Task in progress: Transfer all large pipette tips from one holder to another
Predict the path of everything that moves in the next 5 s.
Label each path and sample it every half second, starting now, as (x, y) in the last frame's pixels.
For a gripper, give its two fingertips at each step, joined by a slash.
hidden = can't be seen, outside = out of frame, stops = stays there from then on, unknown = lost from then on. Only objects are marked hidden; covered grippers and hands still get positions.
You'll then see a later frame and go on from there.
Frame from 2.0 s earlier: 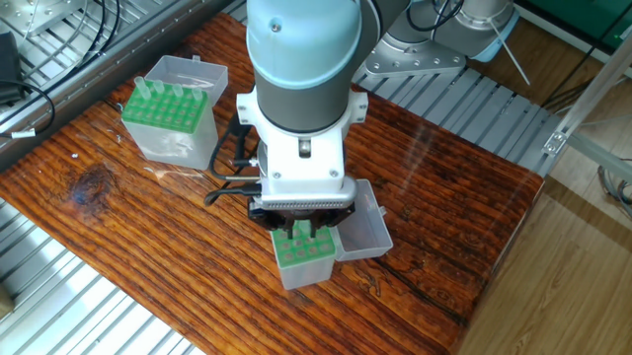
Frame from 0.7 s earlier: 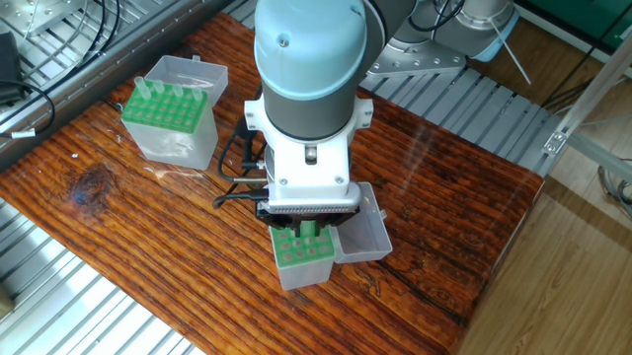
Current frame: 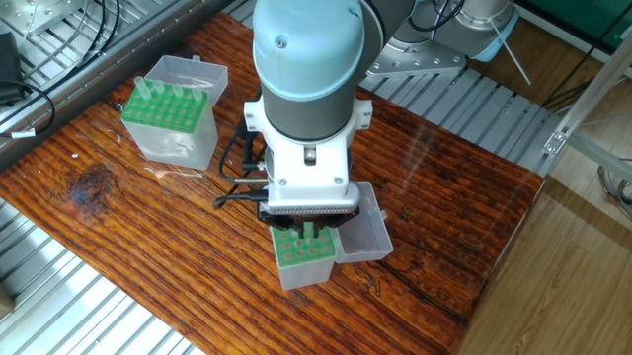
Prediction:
large translucent pipette tip: (308, 237) (308, 236) (307, 235) (306, 232) (306, 227) (309, 221) (307, 215) (305, 209) (304, 202) (299, 199) (267, 201)
gripper: (319, 230)/(305, 231) (318, 229)/(308, 230) (315, 226)/(305, 227) (313, 223)/(303, 224) (314, 215)/(304, 216) (317, 203)/(306, 203) (316, 195)/(304, 196) (314, 188)/(302, 188) (316, 177)/(305, 178) (306, 177)/(295, 178) (267, 175)/(256, 175)

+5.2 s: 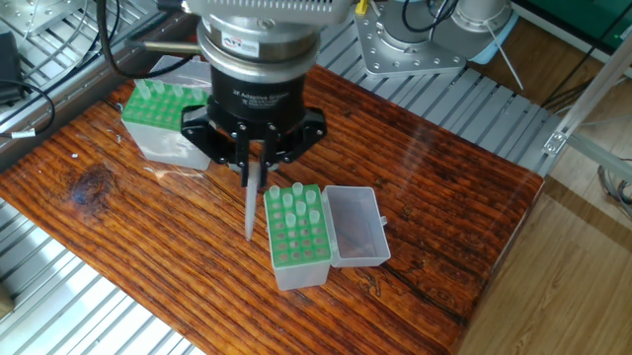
large translucent pipette tip: (252, 200) (253, 192) (258, 184) (183, 144) (156, 126) (167, 114) (171, 100) (154, 69) (145, 52) (148, 55) (152, 58)
gripper: (263, 174)/(252, 174) (257, 165)/(244, 165) (270, 162)/(260, 162) (200, 130)/(190, 129) (157, 102)/(145, 102) (169, 97)/(158, 98) (170, 79)/(160, 78) (156, 51)/(146, 50) (146, 34)/(136, 34) (150, 34)/(141, 34) (153, 37)/(143, 38)

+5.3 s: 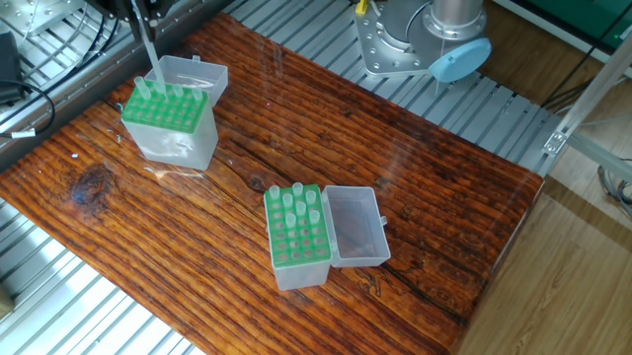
large translucent pipette tip: (154, 60) (154, 62) (155, 63) (166, 104) (166, 104) (166, 104) (166, 104) (166, 104) hidden (166, 104) (166, 104)
gripper: (153, 40)/(144, 40) (154, 42)/(144, 42) (157, 43)/(143, 43) (163, 41)/(133, 42) (160, 41)/(134, 43) (177, 68)/(157, 68) (196, 87)/(180, 86) (184, 91)/(167, 90) (211, 114)/(193, 113) (259, 148)/(245, 146) (274, 143)/(258, 142)

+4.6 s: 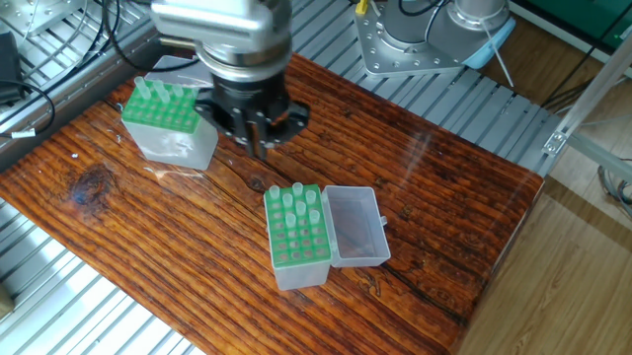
gripper: (266, 150)/(251, 148) (273, 141)/(256, 140) (286, 159)/(264, 157) (299, 197)/(275, 193) (303, 221)/(280, 216) (299, 226)/(276, 219) (301, 229)/(276, 221) (302, 226)/(277, 218) (313, 218)/(288, 211) (303, 231)/(278, 223) (306, 226)/(283, 218)

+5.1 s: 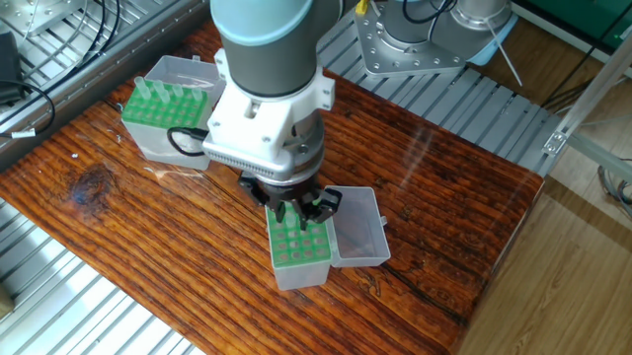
gripper: (309, 224)/(285, 216) (311, 225)/(287, 217) (306, 227)/(284, 219) (304, 227)/(283, 219) (304, 225)/(285, 218) (302, 224)/(287, 218) (298, 222)/(287, 218) (295, 221)/(286, 218) (295, 215)/(286, 212) (295, 209)/(287, 206) (297, 200)/(289, 197)

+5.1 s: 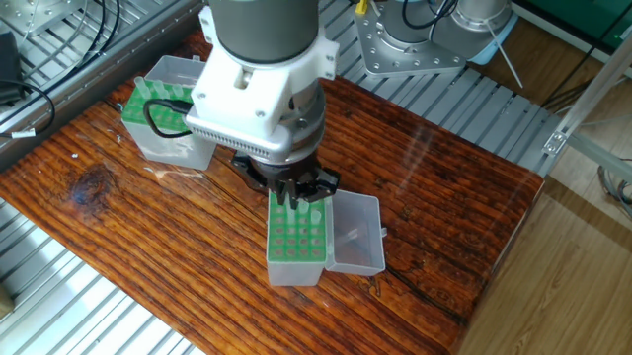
clear tip box with green rack: (323, 235) (322, 235) (322, 235) (321, 235) (318, 234) (315, 234) (312, 235) stops
large translucent pipette tip: (290, 216) (290, 210) (290, 204) (289, 201) (285, 198) (280, 197) (277, 196) (280, 197) (279, 199) stops
gripper: (297, 199)/(289, 197) (295, 192)/(287, 190) (294, 185)/(286, 183) (293, 178)/(285, 177) (289, 175)/(282, 174) (285, 176)/(278, 174) (280, 173)/(274, 172) (285, 177)/(278, 176) (284, 182)/(277, 180) (282, 183)/(275, 182) (279, 183)/(273, 182)

